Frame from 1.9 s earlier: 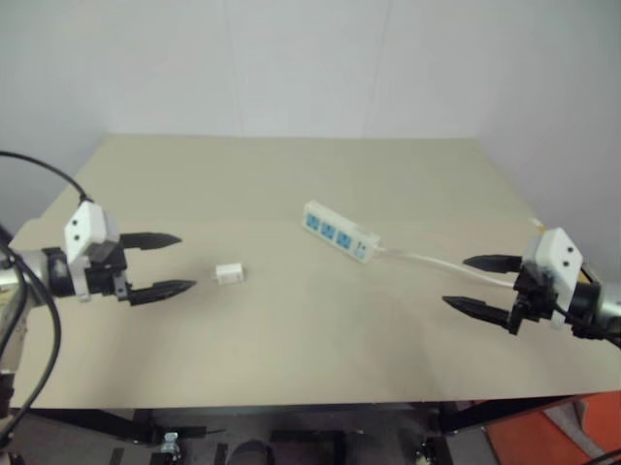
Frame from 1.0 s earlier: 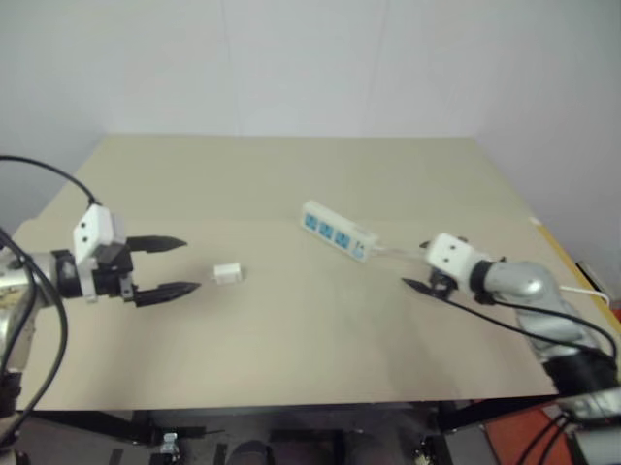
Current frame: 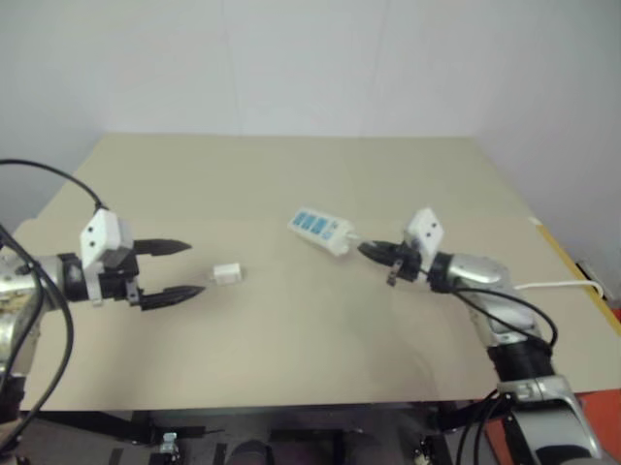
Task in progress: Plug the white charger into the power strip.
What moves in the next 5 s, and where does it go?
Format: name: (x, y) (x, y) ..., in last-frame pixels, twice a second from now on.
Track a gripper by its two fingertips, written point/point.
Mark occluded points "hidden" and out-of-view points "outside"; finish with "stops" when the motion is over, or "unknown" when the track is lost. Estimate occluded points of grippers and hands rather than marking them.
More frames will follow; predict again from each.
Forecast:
white power strip with blue sockets: (321, 231) (320, 253) (319, 270) (319, 270) (319, 270) (312, 273) (304, 278) (293, 293) (287, 308) stops
left gripper: (192, 246)/(207, 288) (196, 246)/(209, 288) (202, 245)/(214, 287) (206, 245)/(217, 287) (206, 245)/(217, 287) (206, 244)/(217, 286) (207, 238)/(218, 281) (214, 228)/(218, 272) (224, 234)/(215, 273) (221, 239)/(216, 272) (222, 249)/(217, 281)
right gripper: (364, 242)/(357, 248) (372, 256)/(359, 272) (370, 257)/(351, 282) (351, 264)/(332, 287) (343, 266)/(325, 290) (337, 269)/(320, 293) (330, 272)/(316, 297) (323, 280)/(313, 312) (316, 290)/(310, 325) stops

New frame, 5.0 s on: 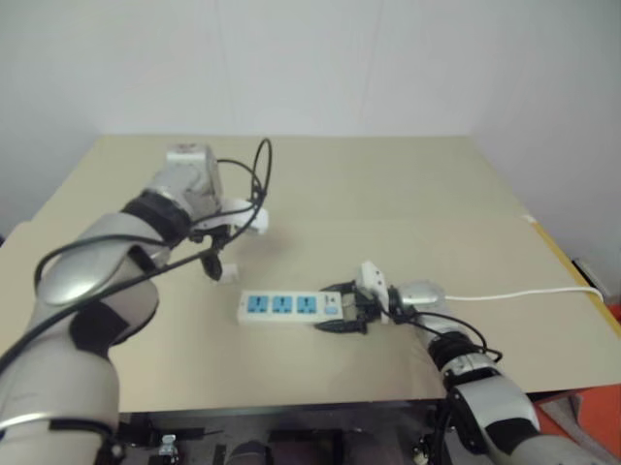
white charger: (224, 274) (224, 274) (225, 275) (260, 247) (296, 223) (304, 266) (308, 288) (308, 294) (303, 298) stops
left gripper: (222, 249)/(217, 281) (230, 263)/(226, 294) (232, 270)/(229, 290) (264, 243)/(263, 258) (305, 216)/(307, 233) (311, 258)/(314, 277) (314, 279)/(317, 299) (313, 286)/(316, 304) (308, 289)/(311, 308) stops

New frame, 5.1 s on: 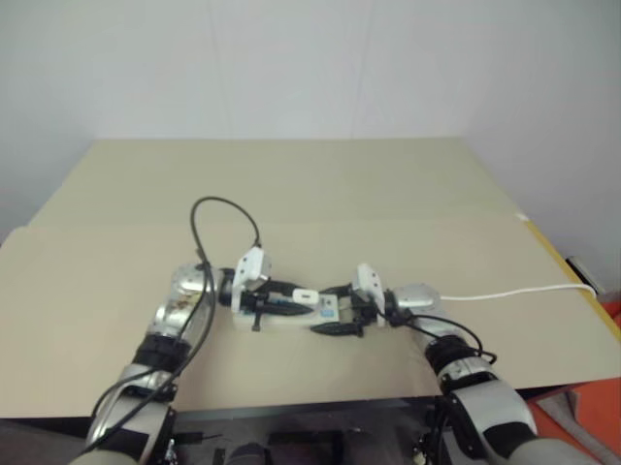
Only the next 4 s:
white power strip with blue sockets: (287, 310) (285, 311) (281, 313) (281, 313) (279, 315) (280, 315) (285, 315) (293, 315) (300, 315)
white charger: (306, 300) (302, 303) (299, 306) (299, 307) (296, 309) (296, 310) (302, 309) (310, 310) (317, 310)
left gripper: (310, 292)/(314, 310) (307, 294)/(311, 313) (305, 296)/(308, 316) (305, 297)/(308, 316) (302, 298)/(305, 318) (294, 303)/(296, 326) (288, 301)/(285, 342) (260, 284)/(256, 328) (242, 275)/(238, 320)
right gripper: (316, 293)/(310, 328) (313, 293)/(306, 329) (310, 294)/(304, 330) (310, 294)/(304, 330) (310, 295)/(303, 332) (310, 296)/(304, 332) (315, 296)/(309, 332) (351, 294)/(345, 332) (397, 291)/(391, 331)

